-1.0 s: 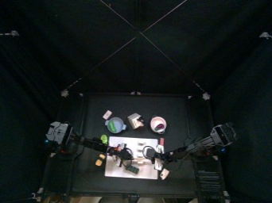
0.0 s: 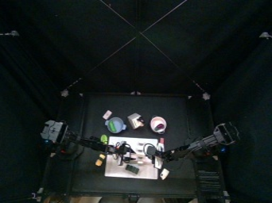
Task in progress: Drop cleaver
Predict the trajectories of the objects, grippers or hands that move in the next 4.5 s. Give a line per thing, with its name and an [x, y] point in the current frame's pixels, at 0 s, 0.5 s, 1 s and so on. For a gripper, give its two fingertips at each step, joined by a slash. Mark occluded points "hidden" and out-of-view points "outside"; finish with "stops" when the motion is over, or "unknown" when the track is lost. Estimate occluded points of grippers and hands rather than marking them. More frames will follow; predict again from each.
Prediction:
toy cleaver: [142, 157] [143, 153] [146, 150] [151, 150] [159, 147] [166, 140] [165, 143] [158, 144] stops
robot's left gripper: [136, 155]/[134, 163] [134, 146]/[133, 155] [127, 131]/[128, 139] [120, 127]/[120, 136] [111, 128]/[111, 136] stops
robot's right gripper: [148, 158]/[148, 154] [150, 157]/[151, 154] [154, 154]/[155, 151] [158, 155]/[160, 153] [167, 153]/[169, 151] [170, 148]/[172, 148] [170, 151]/[173, 150] [162, 153]/[164, 151] [162, 151]/[164, 150] [160, 152]/[166, 149]

